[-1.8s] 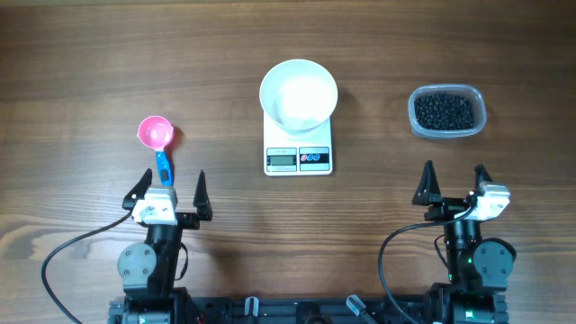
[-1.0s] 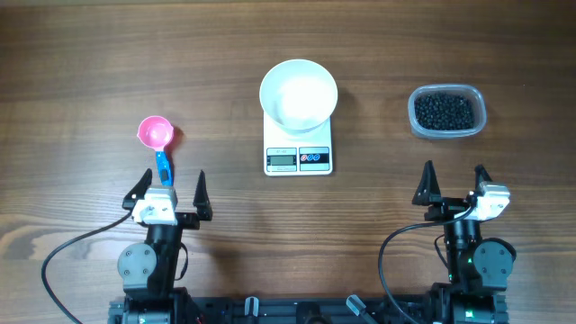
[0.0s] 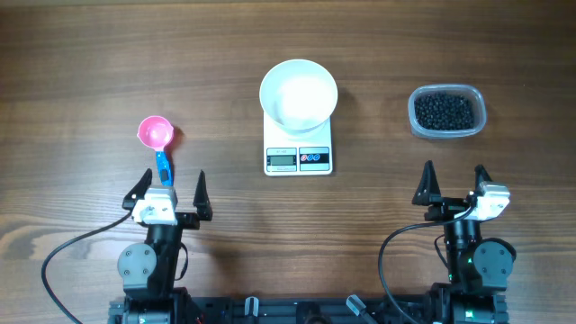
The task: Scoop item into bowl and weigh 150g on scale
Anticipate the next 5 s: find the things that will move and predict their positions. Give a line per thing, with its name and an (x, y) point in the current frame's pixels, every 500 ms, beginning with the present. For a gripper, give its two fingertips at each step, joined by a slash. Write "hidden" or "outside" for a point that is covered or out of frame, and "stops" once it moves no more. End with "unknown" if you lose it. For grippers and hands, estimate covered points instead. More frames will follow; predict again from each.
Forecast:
robot's left gripper: (151, 171)/(200, 174) (151, 171)/(200, 174) (151, 171)/(200, 174) (151, 171)/(200, 174) (151, 171)/(200, 174) (151, 171)/(200, 174) (151, 171)/(200, 174) (151, 171)/(200, 174) (152, 171)/(200, 172) (142, 140)/(193, 139) (152, 113)/(198, 104)
robot's right gripper: (429, 162)/(477, 166) (429, 162)/(477, 166) (429, 162)/(477, 166) (429, 162)/(477, 166) (429, 162)/(477, 166) (429, 162)/(477, 166) (429, 162)/(477, 166) (429, 162)/(477, 166) (400, 173)/(443, 161) (398, 154)/(441, 136) (387, 139)/(423, 128)

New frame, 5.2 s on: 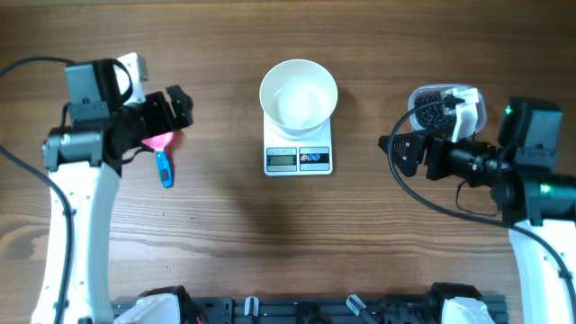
pink scoop with blue handle: (157, 143) (157, 143) (157, 143) (157, 143) (162, 142) (148, 101) (189, 112) (207, 125) (214, 135) stops
robot's left gripper: (145, 115)/(188, 102) (142, 125)/(174, 110) (143, 127)/(172, 114) (139, 143)/(163, 130) (150, 142)/(157, 138) (141, 105)/(141, 104) (187, 123)/(187, 123) (214, 154)/(214, 154) (215, 157)/(215, 157) (216, 151)/(216, 150) (217, 150)/(217, 150)
robot's right gripper: (381, 141)/(412, 136) (382, 149)/(412, 148) (383, 150)/(414, 149) (383, 152)/(414, 152) (383, 152)/(414, 152) (376, 133)/(403, 130) (317, 127)/(339, 118) (257, 138)/(275, 131) (242, 143)/(250, 142) stops

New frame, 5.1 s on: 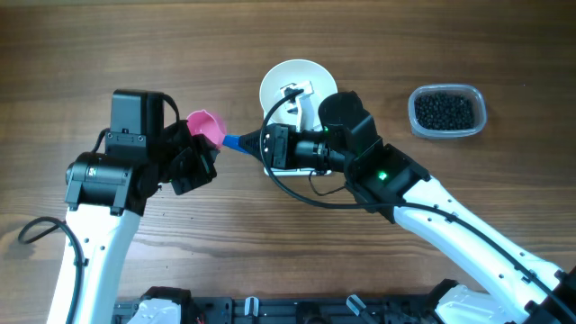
pink scoop with blue handle: (217, 133) (222, 133) (223, 130) (230, 130) (295, 127) (398, 127) (419, 137) stops
robot's left gripper: (217, 150)/(217, 150) (223, 148)/(223, 148) (223, 148)/(223, 148) (229, 167)/(218, 126) (218, 136)/(234, 103) (252, 138)/(253, 138) (296, 151)/(296, 151) (308, 152)/(308, 152) stops
robot's right gripper: (241, 141)/(249, 142) (242, 141)/(248, 142) (244, 142)/(245, 142) (248, 141)/(249, 141) (291, 131)/(292, 132) (410, 142)/(411, 142) (426, 148)/(427, 149) stops

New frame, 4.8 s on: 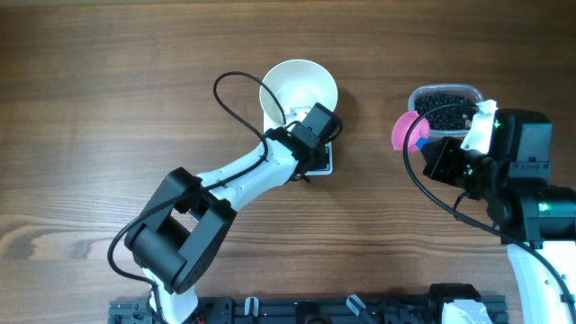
pink scoop with blue handle: (419, 136) (419, 136) (419, 136) (419, 136) (419, 136) (419, 136) (419, 136) (419, 136) (419, 134) (435, 120) (456, 103)
robot's left gripper: (306, 155)/(306, 155) (306, 156)/(306, 156) (291, 148)/(291, 148) (252, 153)/(252, 154) (232, 135)/(232, 135) (218, 126)/(251, 157) (221, 129)/(248, 166) stops
robot's right gripper: (426, 148)/(427, 148) (426, 148)/(427, 148) (426, 148)/(427, 148) (426, 148)/(427, 148) (426, 148)/(427, 148) (426, 148)/(427, 148) (426, 148)/(427, 148) (426, 148)/(427, 148) (426, 147)/(427, 147) (444, 144)/(445, 145) (468, 97)/(469, 97)

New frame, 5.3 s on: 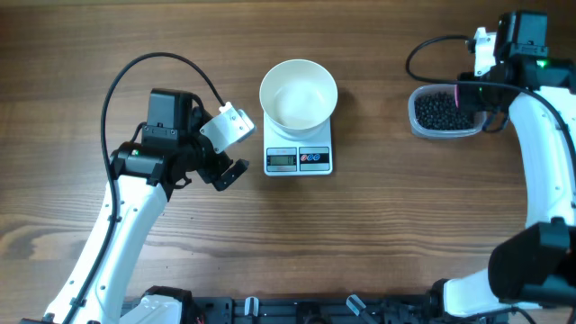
pink scoop with blue handle: (469, 93) (461, 101) (453, 110) (457, 108) (415, 93) (348, 84) (310, 85) (306, 85) (333, 75) (383, 58) (465, 102)
robot's right gripper: (474, 96)/(475, 96) (454, 108)/(455, 107) (450, 114)/(451, 114) (486, 115)/(487, 116) (457, 101)/(457, 102) (358, 90)/(358, 90) (312, 90)/(313, 90) (314, 85)/(315, 85) (319, 76)/(320, 75) (401, 68)/(402, 68) (470, 102)/(471, 102)

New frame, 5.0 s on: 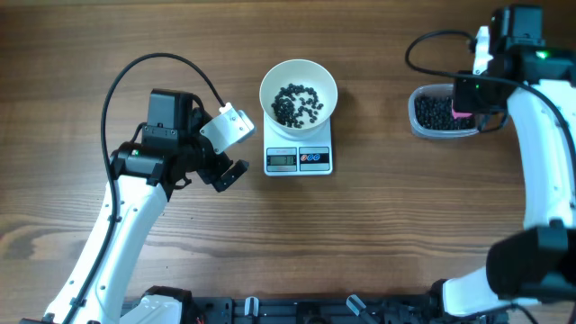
pink scoop with blue handle: (465, 102) (456, 107) (447, 112) (454, 112) (464, 109) (432, 98) (399, 87) (339, 82) (310, 75) (315, 66) (333, 65)
robot's right gripper: (470, 102)/(471, 102) (446, 114)/(447, 114) (443, 116)/(444, 116) (467, 116)/(467, 117) (485, 115)/(486, 115) (476, 104)/(476, 104) (423, 96)/(423, 96) (331, 95)/(332, 95) (319, 81)/(320, 80) (315, 81)/(316, 80) (407, 75)/(408, 75)

